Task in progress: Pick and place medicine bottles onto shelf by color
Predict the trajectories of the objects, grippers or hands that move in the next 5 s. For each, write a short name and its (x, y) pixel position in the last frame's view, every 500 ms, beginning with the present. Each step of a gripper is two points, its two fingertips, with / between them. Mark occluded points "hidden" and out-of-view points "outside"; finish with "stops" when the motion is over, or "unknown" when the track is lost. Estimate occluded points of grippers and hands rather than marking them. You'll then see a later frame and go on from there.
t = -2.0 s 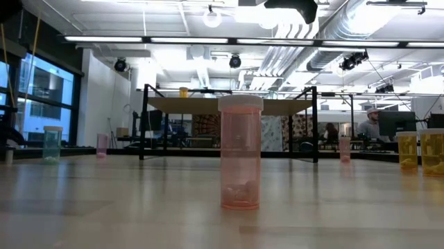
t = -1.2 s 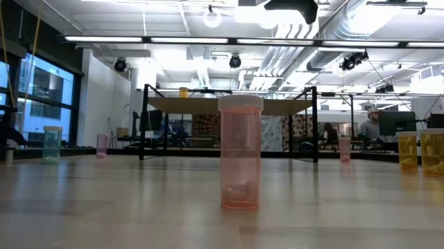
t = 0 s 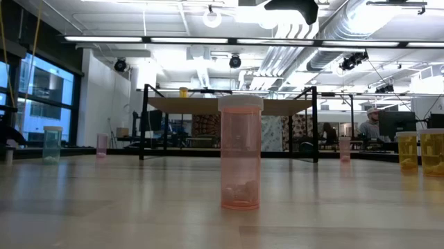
purple pill bottle: hidden hidden hidden hidden hidden hidden hidden (183, 82) (198, 67) (213, 53) (218, 40)
robot's left gripper: outside outside outside outside outside (32, 94)/(5, 88) (129, 85)/(120, 81) (192, 63)/(190, 60) (218, 48)/(219, 45) (218, 41)/(219, 39) (210, 28)/(212, 27)
robot's right gripper: outside/(264, 8) outside/(264, 8) outside/(264, 8) outside/(264, 8) outside/(264, 8) outside/(264, 8) (260, 12)/(262, 21) (263, 31)/(266, 37) (265, 38)/(269, 44) (268, 45)/(272, 50) (268, 45)/(272, 50)

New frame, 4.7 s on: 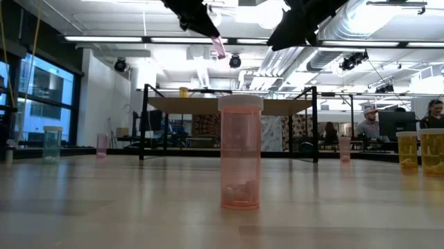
purple pill bottle: (219, 47) (217, 36) (216, 24) (213, 47) (211, 69) (213, 74) (216, 70) (212, 80) (208, 86) (207, 92) (209, 95)
robot's left gripper: (215, 36)/(217, 35) (209, 15)/(211, 14) (211, 17)/(213, 16) (213, 53)/(215, 52) (209, 68)/(211, 67) (206, 70)/(208, 68) (216, 60)/(218, 58) (210, 70)/(212, 68) (207, 79)/(209, 76) (207, 84)/(209, 81) (208, 88)/(210, 86)

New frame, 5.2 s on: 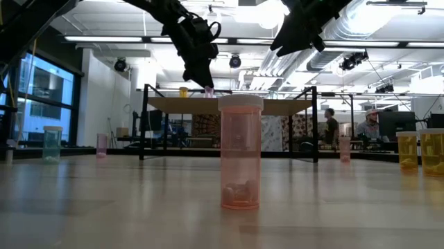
robot's left gripper: (208, 88)/(210, 86) (208, 88)/(210, 86) (208, 89)/(210, 86) (208, 89)/(210, 87) (209, 89)/(211, 86) (209, 86)/(212, 84) (209, 70)/(212, 67) (206, 67)/(207, 61) (208, 60)/(208, 53) (198, 44)/(196, 34) (182, 25)/(180, 14)
robot's right gripper: (271, 50)/(277, 56) (271, 50)/(277, 56) (271, 50)/(277, 56) (271, 50)/(277, 56) (271, 50)/(277, 56) (271, 50)/(277, 56) (271, 51)/(277, 56) (273, 52)/(278, 58) (280, 46)/(286, 50) (296, 43)/(302, 46) (306, 55)/(315, 57)

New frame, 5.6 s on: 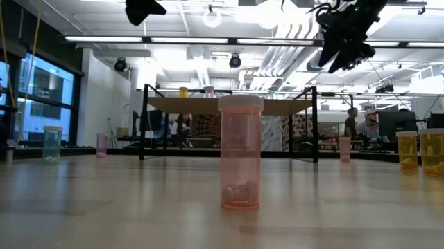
robot's right gripper: (319, 67)/(329, 73) (334, 49)/(343, 61) (371, 15)/(379, 36) (357, 48)/(369, 58) (351, 74)/(365, 76) (342, 84)/(355, 87) (341, 106)/(354, 108) (339, 119)/(354, 122) (337, 127)/(352, 129) (338, 136)/(354, 138) (335, 136)/(349, 138)

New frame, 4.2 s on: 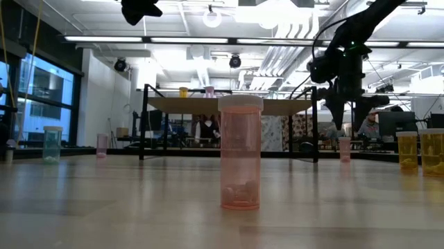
robot's right gripper: (339, 130)/(355, 132) (336, 136)/(351, 138) (335, 136)/(350, 138) (334, 136)/(349, 138) (328, 135)/(342, 137) (329, 139)/(343, 141) (329, 142)/(343, 144) (333, 137)/(348, 138) (339, 138)/(353, 138) (337, 141)/(352, 142) (341, 141)/(351, 141)

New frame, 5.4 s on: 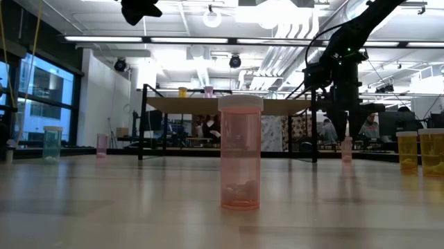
salmon pink pill bottle: (347, 149) (346, 146) (345, 140) (345, 136) (348, 122) (351, 108) (348, 94) (336, 66) (315, 44) (292, 43) (277, 49)
robot's right gripper: (343, 141)/(351, 141) (342, 136)/(351, 137) (342, 131)/(350, 131) (343, 126)/(351, 127) (345, 111)/(354, 113) (350, 99)/(358, 101) (346, 86)/(354, 89) (338, 56)/(346, 60) (315, 35)/(322, 39) (293, 33)/(299, 37) (273, 43)/(279, 46)

